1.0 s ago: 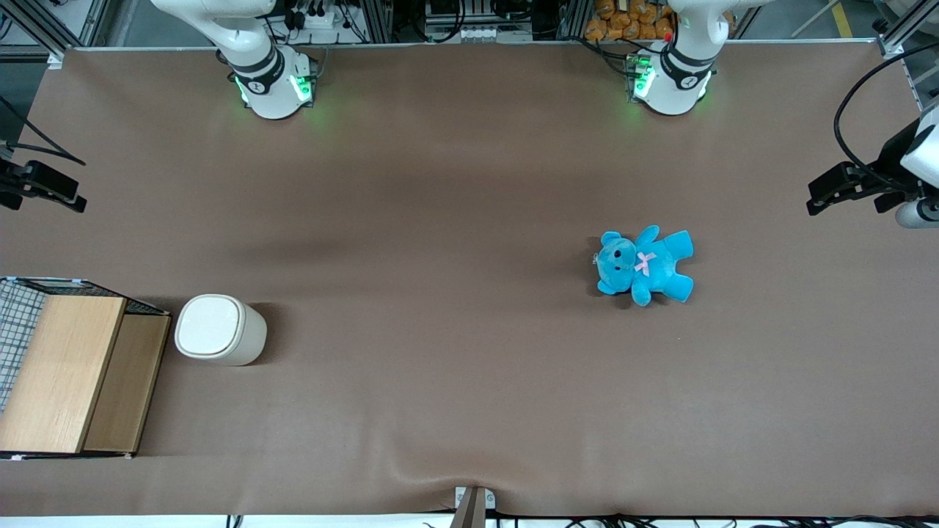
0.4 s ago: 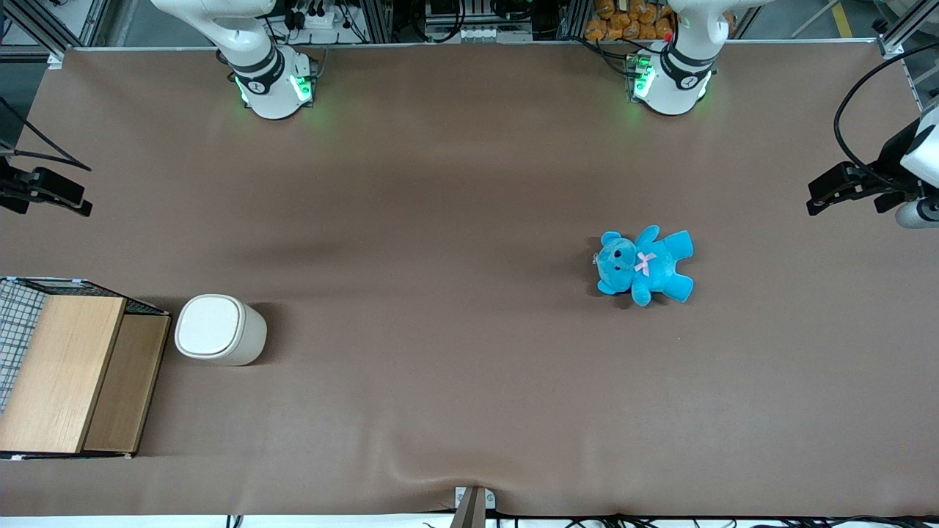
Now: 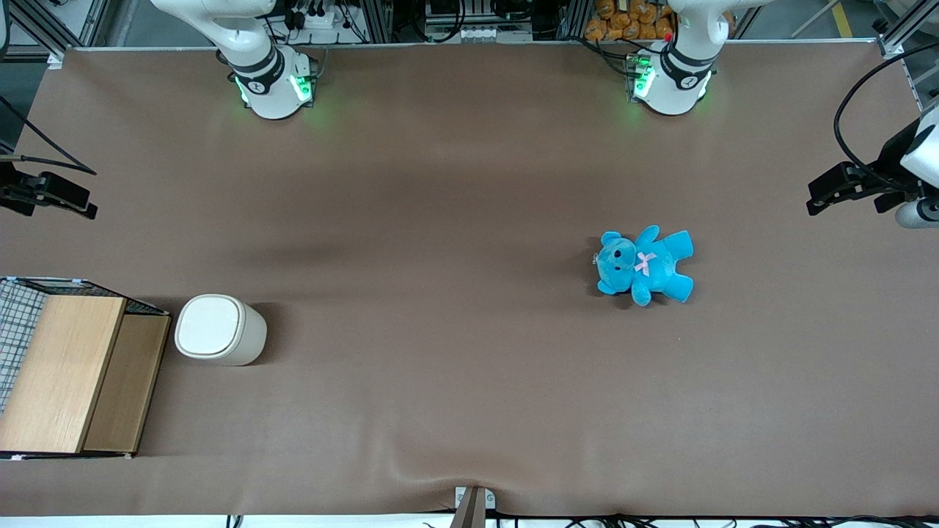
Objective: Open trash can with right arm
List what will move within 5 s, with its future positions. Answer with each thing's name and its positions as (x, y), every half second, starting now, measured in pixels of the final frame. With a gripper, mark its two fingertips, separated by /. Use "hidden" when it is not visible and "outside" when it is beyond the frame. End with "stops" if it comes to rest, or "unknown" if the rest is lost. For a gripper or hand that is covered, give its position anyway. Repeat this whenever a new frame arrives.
gripper: (37, 211)/(94, 214) (76, 237)/(122, 240) (143, 281)/(147, 281) (167, 311)/(168, 311) (182, 325)/(182, 326) (187, 324)/(187, 324) (189, 324)/(190, 324) (182, 318)/(183, 319) (147, 311)/(171, 311) (80, 272)/(132, 273) (49, 232)/(102, 235)

